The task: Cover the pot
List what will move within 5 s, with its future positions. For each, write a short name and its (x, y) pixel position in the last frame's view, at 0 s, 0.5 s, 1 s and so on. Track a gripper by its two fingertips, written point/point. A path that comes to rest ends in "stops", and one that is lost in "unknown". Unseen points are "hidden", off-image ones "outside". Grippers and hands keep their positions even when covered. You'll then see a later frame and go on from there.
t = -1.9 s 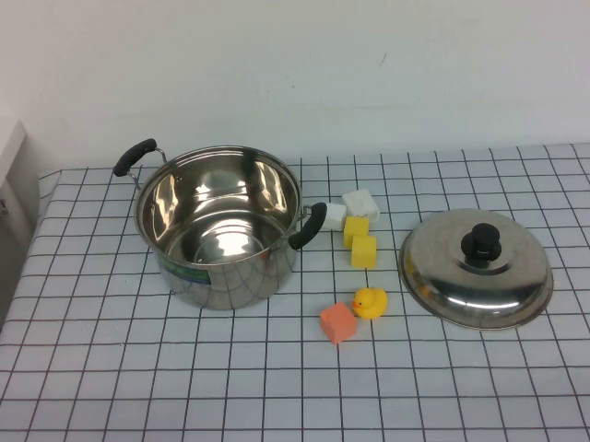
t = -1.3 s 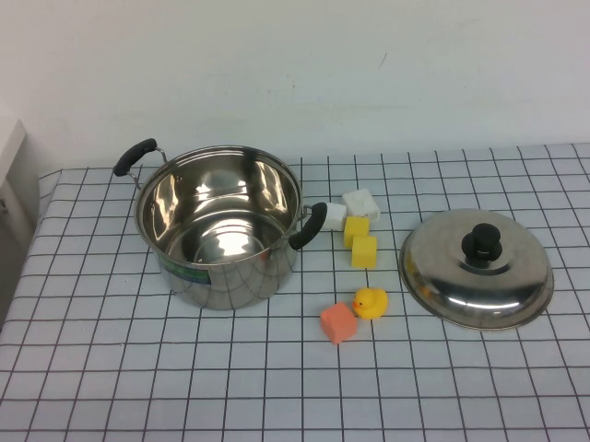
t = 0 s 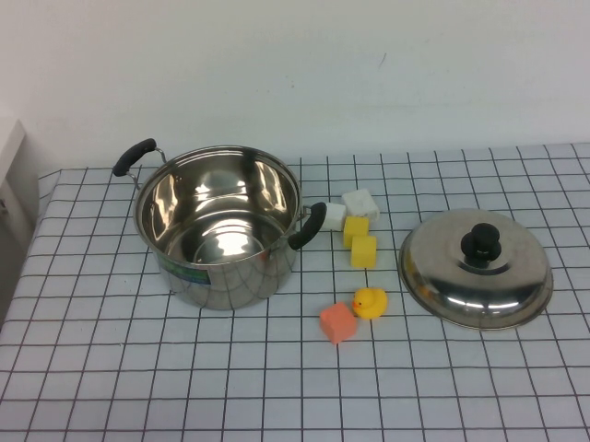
steel pot lid with black knob: (476, 268) (476, 268) (476, 268) (476, 268) (487, 208) (443, 171) (318, 168) (219, 169) (226, 189) (219, 189) (220, 196)
robot's right gripper: outside (493, 196)/(537, 190) (461, 212)/(500, 208) (466, 227)/(501, 224) (476, 201)/(501, 199) (449, 67)/(478, 56) (244, 76)/(266, 62) (193, 128)/(212, 116) (198, 156)/(216, 142) (183, 149)/(201, 134) (191, 160)/(209, 146)

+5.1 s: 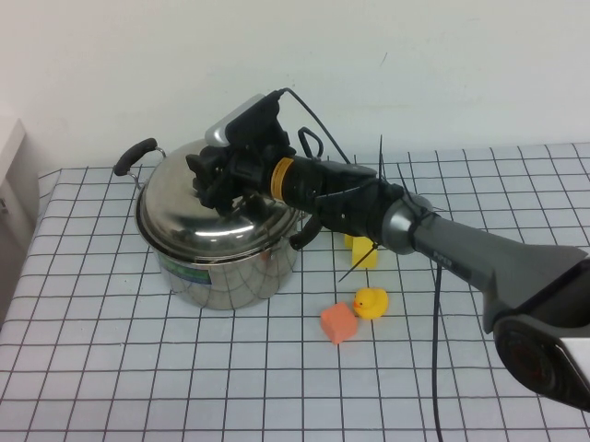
robot's right gripper: (190, 158)/(209, 145) (187, 152)/(206, 138) (187, 155)/(206, 141) (189, 168)/(207, 155) (182, 170)/(203, 154) (192, 82)/(209, 68) (202, 5)/(202, 4) outside (448, 122)/(449, 120) outside outside

